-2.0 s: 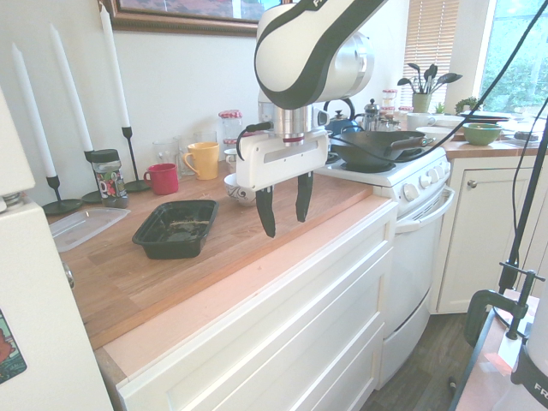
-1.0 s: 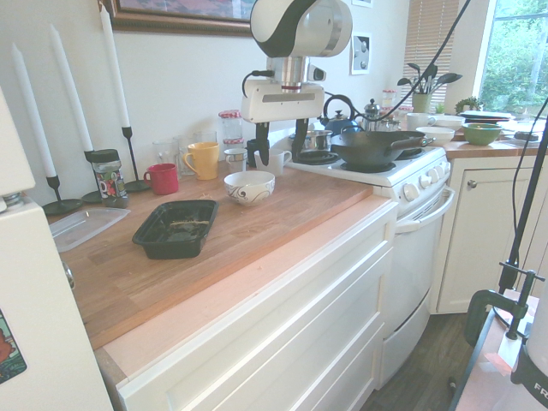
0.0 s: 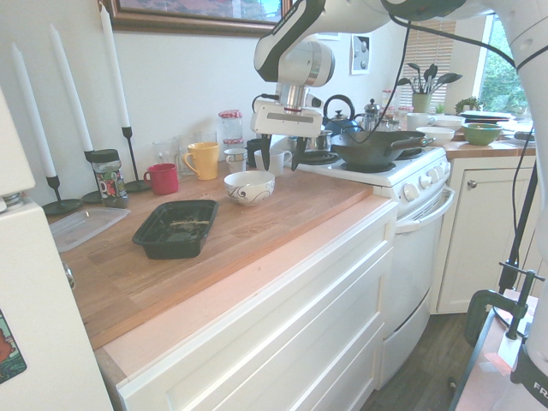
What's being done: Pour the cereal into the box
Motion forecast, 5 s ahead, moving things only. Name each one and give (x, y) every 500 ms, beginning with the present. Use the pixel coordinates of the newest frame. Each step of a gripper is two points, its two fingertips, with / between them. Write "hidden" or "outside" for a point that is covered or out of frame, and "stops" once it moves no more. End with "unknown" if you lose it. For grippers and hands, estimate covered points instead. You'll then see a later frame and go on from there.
white patterned bowl: (249, 187) (249, 187) (249, 187) (248, 188) (244, 188) (239, 185) (230, 167) (209, 151) (191, 155) (196, 170) (197, 179)
gripper: (293, 169)/(267, 169) (288, 189)/(263, 189) (285, 192)/(261, 192) (275, 189)/(263, 189) (266, 188)/(264, 188) (260, 185)/(259, 185) (254, 164)/(253, 164) (235, 142)/(233, 142) (216, 145)/(215, 146) (217, 158)/(216, 159) (219, 157)/(218, 159)

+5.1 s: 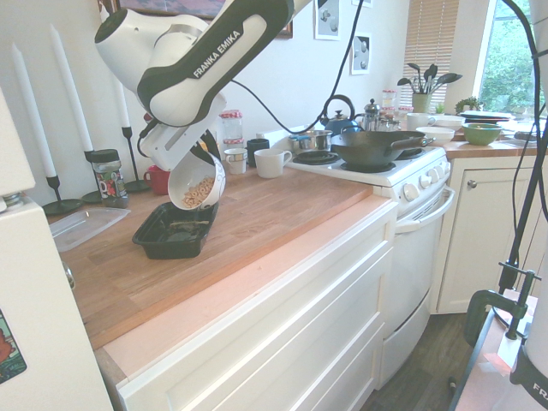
white patterned bowl: (196, 181) (197, 183) (197, 182) (196, 179) (192, 174) (187, 170) (183, 169) (185, 166) (189, 161) (213, 155) (235, 165)
cereal: (199, 193) (199, 196) (199, 196) (197, 199) (188, 218) (185, 227) stops
gripper: (217, 157)/(215, 158) (211, 157)/(210, 159) (211, 149)/(210, 151) (201, 144)/(201, 145) (193, 139)/(192, 141) (184, 132)/(184, 134) (176, 129)/(176, 131) (182, 128)/(182, 130) (204, 134)/(203, 136) (236, 141)/(235, 142) (262, 162)/(260, 162)

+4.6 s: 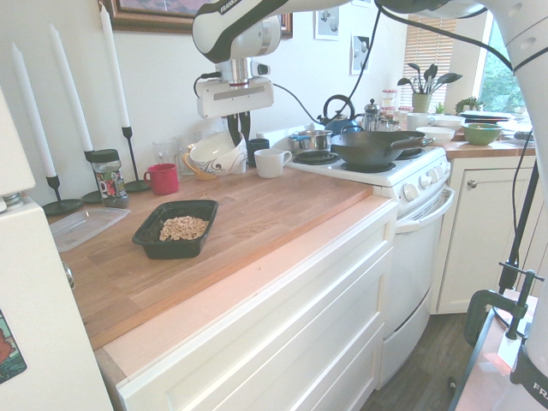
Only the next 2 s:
white patterned bowl: (218, 154) (239, 167) (256, 180) (259, 186) (259, 186)
gripper: (242, 145)/(241, 145) (265, 165)/(264, 164) (278, 180)/(277, 180) (278, 186)/(277, 186) (279, 185)/(274, 185)

